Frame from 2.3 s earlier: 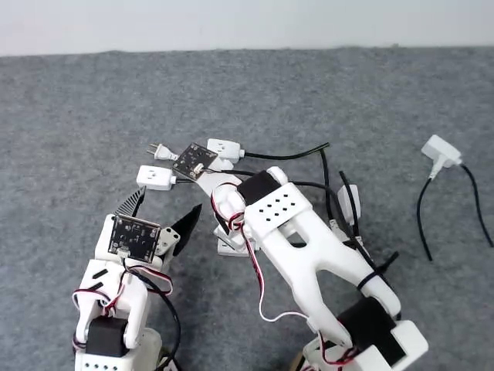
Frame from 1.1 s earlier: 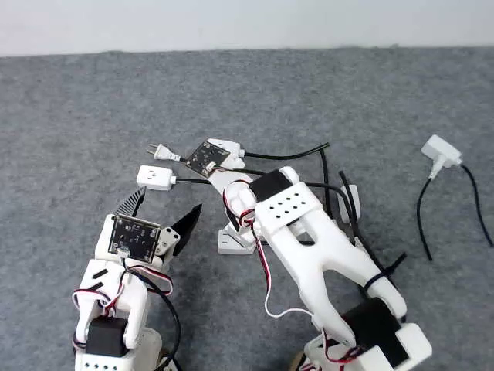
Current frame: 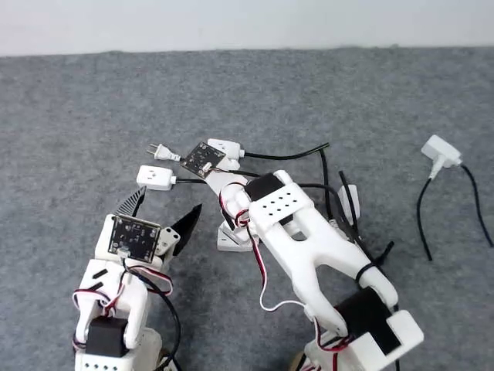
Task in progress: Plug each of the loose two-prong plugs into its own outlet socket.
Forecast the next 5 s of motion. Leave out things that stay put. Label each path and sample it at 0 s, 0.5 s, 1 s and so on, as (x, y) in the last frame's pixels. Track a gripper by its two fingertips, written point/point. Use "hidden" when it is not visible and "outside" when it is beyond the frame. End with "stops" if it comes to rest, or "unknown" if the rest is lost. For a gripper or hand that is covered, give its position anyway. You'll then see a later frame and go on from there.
white outlet socket with black cord: (236, 240) (237, 239) (238, 238) (238, 237) (237, 233) (236, 229) (246, 213) (270, 179) (293, 145) (286, 144) (286, 144)
white two-prong plug with black cord: hidden hidden hidden hidden hidden hidden hidden hidden (311, 152) (288, 134) (288, 134)
right gripper: (235, 240)/(249, 230) (238, 240)/(251, 231) (242, 241)/(255, 232) (243, 240)/(255, 230) (242, 235)/(254, 226) (241, 231)/(252, 221) (254, 217)/(265, 208) (287, 189)/(298, 180) (321, 160)/(332, 152) (426, 163)/(442, 161) (409, 168)/(428, 165)

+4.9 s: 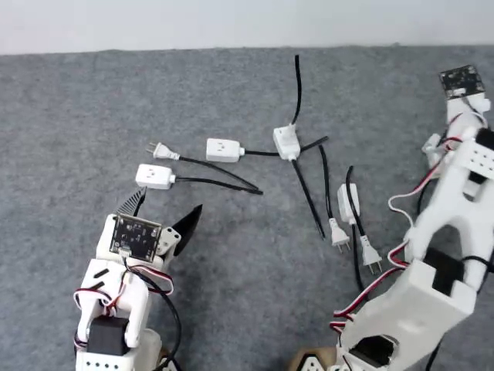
right gripper: (431, 166)/(449, 165) (321, 176)/(343, 163) (276, 197)/(298, 179) (279, 199)/(302, 182) (272, 179)/(294, 161) (281, 172)/(303, 154) (291, 166)/(314, 149) (298, 160)/(320, 144) (285, 154)/(304, 141) (286, 152)/(301, 141) (286, 155)/(299, 146)

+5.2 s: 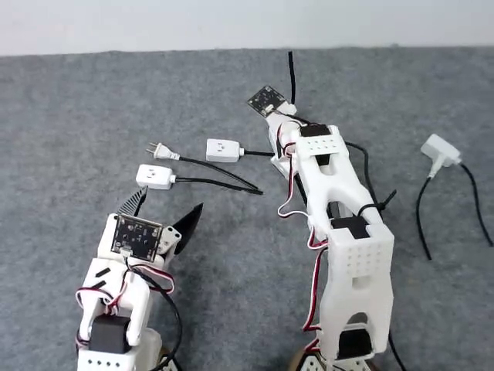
white outlet socket with black cord: (282, 142) (277, 142) (299, 138) (335, 143) (393, 158) (420, 163) (415, 165) (411, 167) stops
white two-prong plug with black cord: (286, 130) (285, 128) (309, 125) (345, 133) (396, 143) (418, 148) (414, 149) (411, 151) hidden (411, 151) (411, 151)
left gripper: (148, 185)/(203, 203) (148, 185)/(203, 203) (148, 185)/(203, 203) (149, 186)/(204, 204) (151, 186)/(207, 205) (151, 186)/(207, 205) (151, 186)/(207, 205) (152, 187)/(207, 205) (155, 189)/(210, 207) stops
right gripper: (286, 156)/(298, 148) (285, 154)/(297, 145) (321, 147)/(334, 140) (372, 142)/(385, 138) (437, 143)/(450, 142) (482, 148)/(490, 149) (453, 150)/(473, 150) (411, 156)/(439, 152) (332, 178)/(361, 164) (321, 195)/(354, 181) (322, 205)/(353, 193)

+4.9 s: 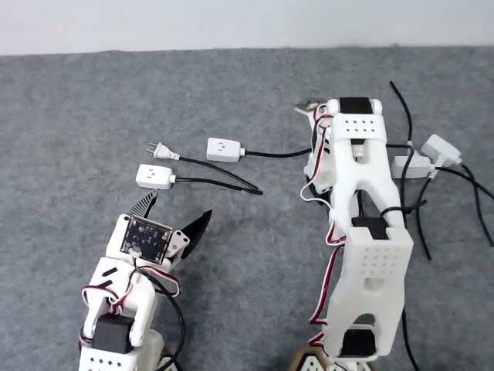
white outlet socket with black cord: hidden hidden hidden (328, 206) (317, 210) (299, 217) (281, 224) (273, 227) stops
right gripper: (320, 202)/(352, 190) (331, 214)/(359, 203) (339, 220)/(360, 213) (330, 217)/(346, 211) (314, 210)/(332, 203) (301, 204)/(322, 194) (288, 197)/(313, 185) (293, 209)/(320, 196) (310, 232)/(338, 219) (317, 236)/(345, 224) (323, 234)/(345, 224)

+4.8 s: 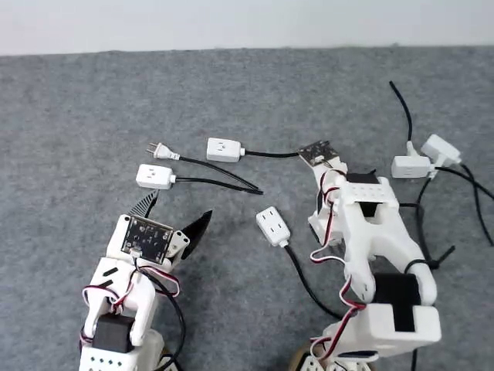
white two-prong plug with black cord: (337, 233) (337, 233) (337, 233) (336, 231) (315, 193) (276, 190) (242, 186) (228, 184) (224, 215) (235, 230) (238, 224)
left gripper: (158, 190)/(212, 210) (158, 190)/(212, 210) (158, 190)/(212, 210) (171, 191)/(224, 216) (171, 196)/(228, 219) (199, 203)/(249, 236) (212, 202)/(260, 244) (213, 193)/(260, 242) (199, 190)/(246, 240) (198, 183)/(247, 230) (200, 184)/(249, 228)
right gripper: (320, 235)/(347, 224) (327, 232)/(343, 225) (330, 231)/(343, 225) (327, 230)/(340, 223) (311, 209)/(324, 202) (279, 213)/(292, 205) (249, 213)/(262, 204) (234, 211)/(247, 202) (225, 229)/(237, 217) (230, 239)/(242, 225) (234, 232)/(245, 219)

